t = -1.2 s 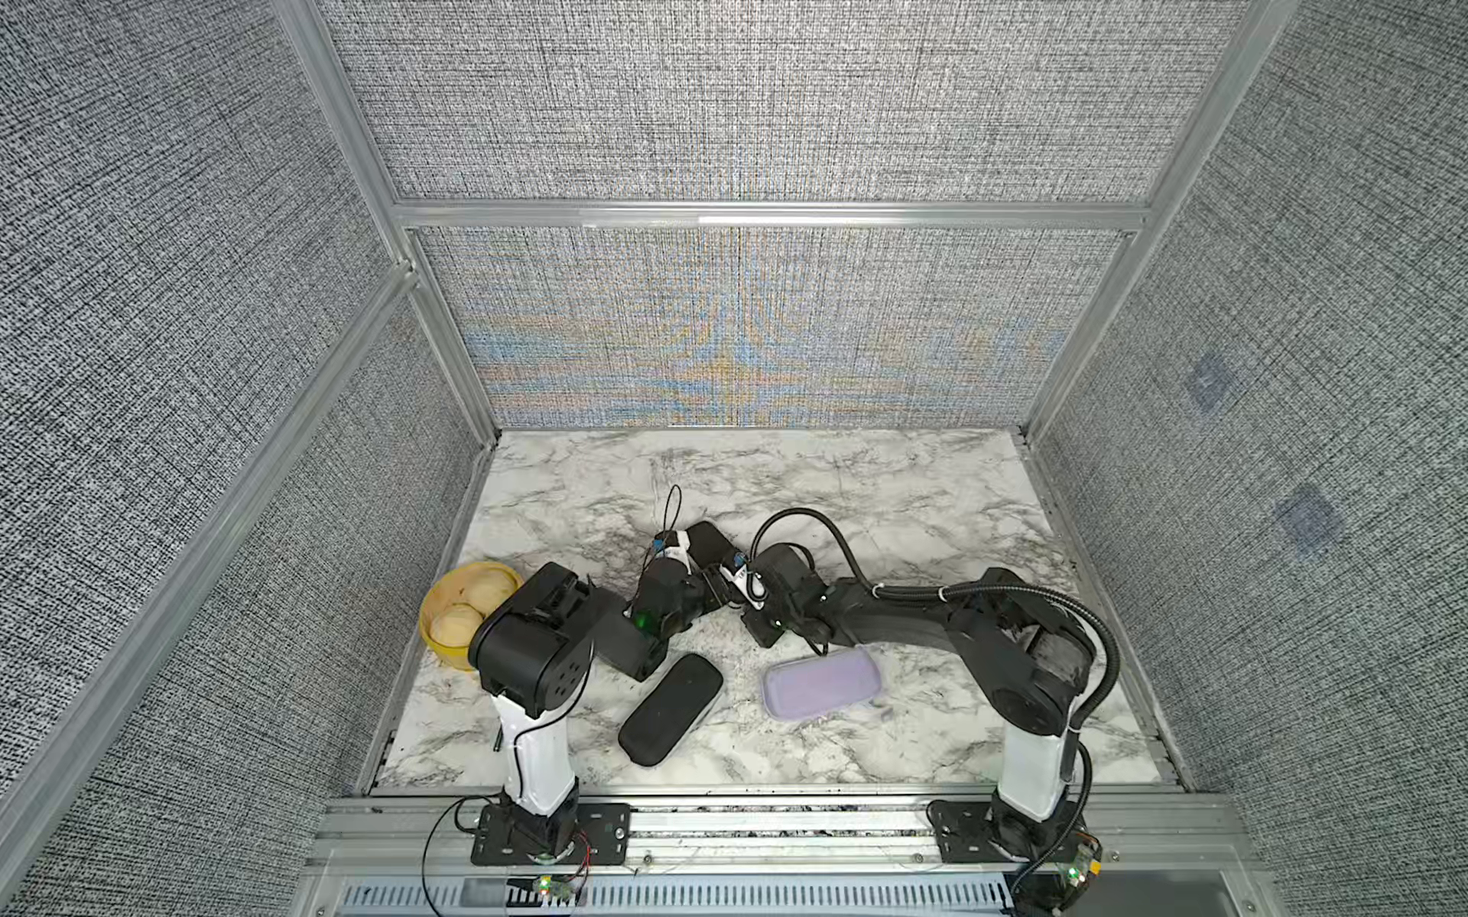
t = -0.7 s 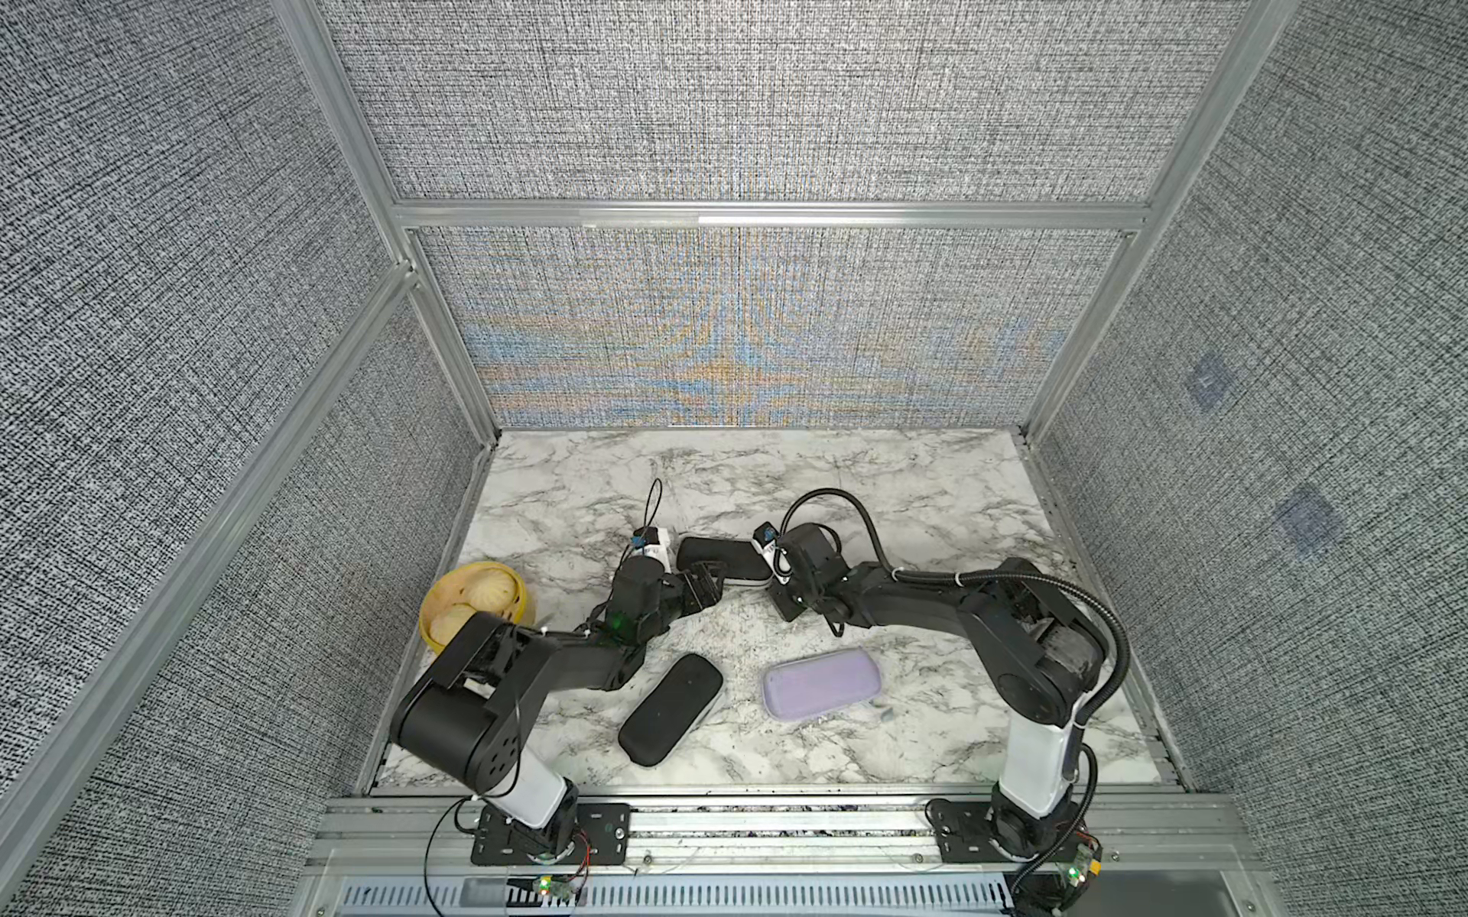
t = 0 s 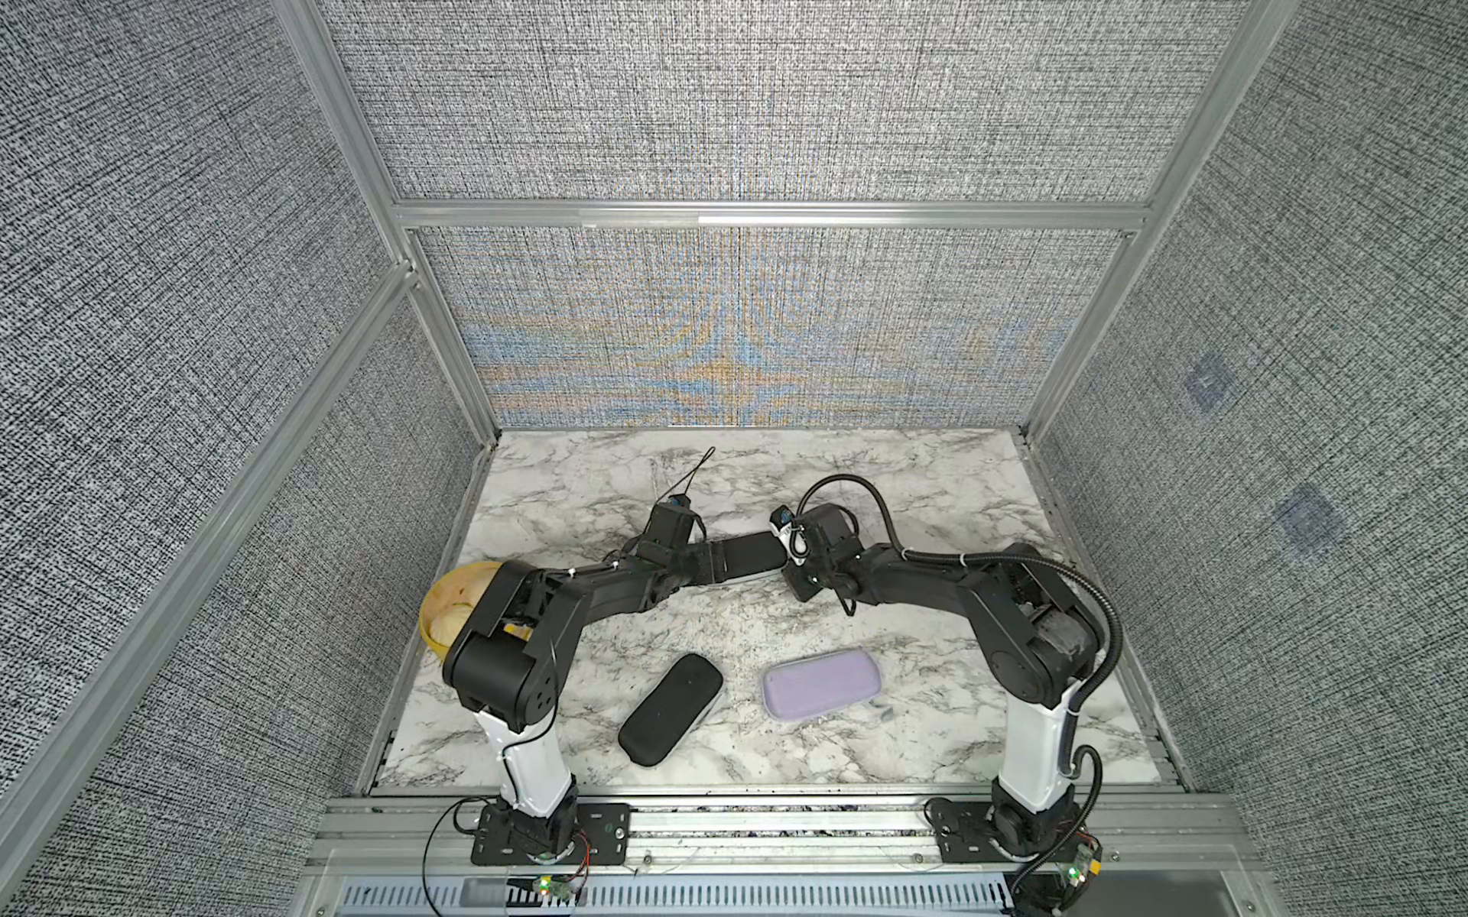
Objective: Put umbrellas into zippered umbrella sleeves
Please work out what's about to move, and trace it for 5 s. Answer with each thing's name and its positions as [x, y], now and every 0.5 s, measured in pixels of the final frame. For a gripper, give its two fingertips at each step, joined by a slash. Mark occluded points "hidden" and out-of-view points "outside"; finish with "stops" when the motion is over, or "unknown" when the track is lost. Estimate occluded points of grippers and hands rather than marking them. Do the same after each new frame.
robot's left gripper: [690, 561]/[727, 557] [696, 564]/[723, 560] [701, 558]/[721, 554] [704, 554]/[721, 550] [705, 546]/[720, 542] [702, 554]/[713, 550] [697, 561]/[719, 556] [734, 551]/[765, 553] [751, 555]/[775, 557] [749, 555]/[768, 552] [723, 561]/[744, 554]
robot's right gripper: [792, 565]/[793, 565] [786, 583]/[787, 583] [785, 596]/[785, 595] [781, 609]/[781, 608] [764, 620]/[765, 619] [763, 605]/[764, 604] [789, 579]/[789, 579] [796, 571]/[797, 570] [786, 578]/[787, 577] [759, 613]/[760, 612] [751, 609]/[752, 608]

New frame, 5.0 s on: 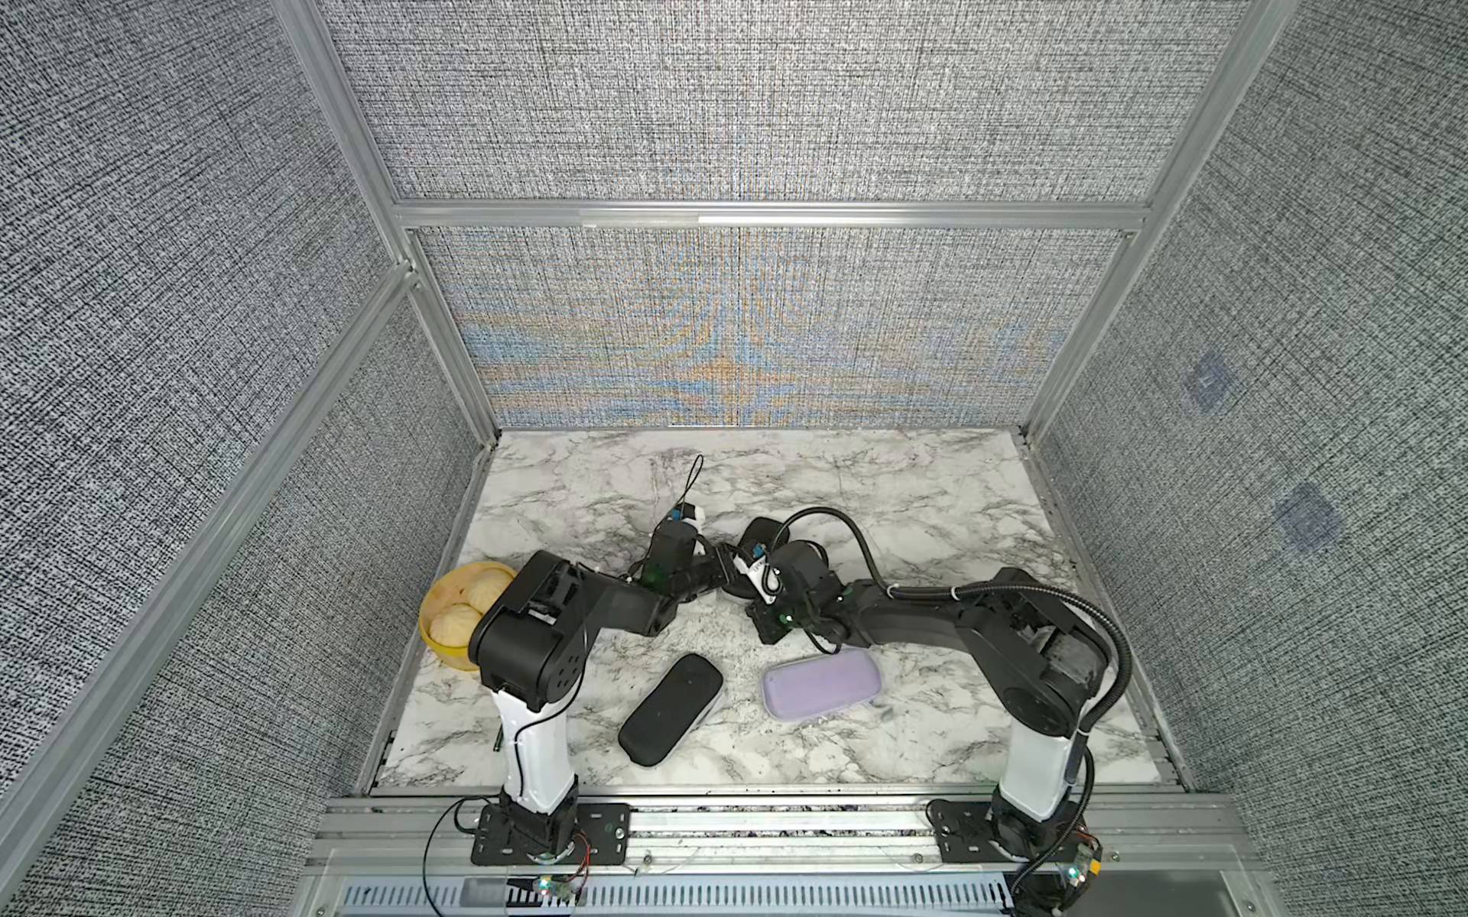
robot's left gripper: [725, 560]/[745, 553] [723, 536]/[753, 530] [731, 527]/[761, 524] [737, 535]/[753, 534] [742, 534]/[752, 532] [719, 546]/[729, 543] [707, 564]/[725, 559] [653, 547]/[703, 538] [539, 543]/[603, 537] [528, 549]/[585, 540] [534, 557]/[592, 547]
robot's right gripper: [749, 610]/[749, 609] [798, 602]/[799, 602] [817, 582]/[818, 582] [813, 596]/[814, 596] [792, 614]/[793, 613] [770, 611]/[771, 611] [794, 600]/[795, 599] [819, 578]/[869, 561] [920, 570]/[979, 560] [925, 563]/[980, 562] [924, 555]/[979, 554]

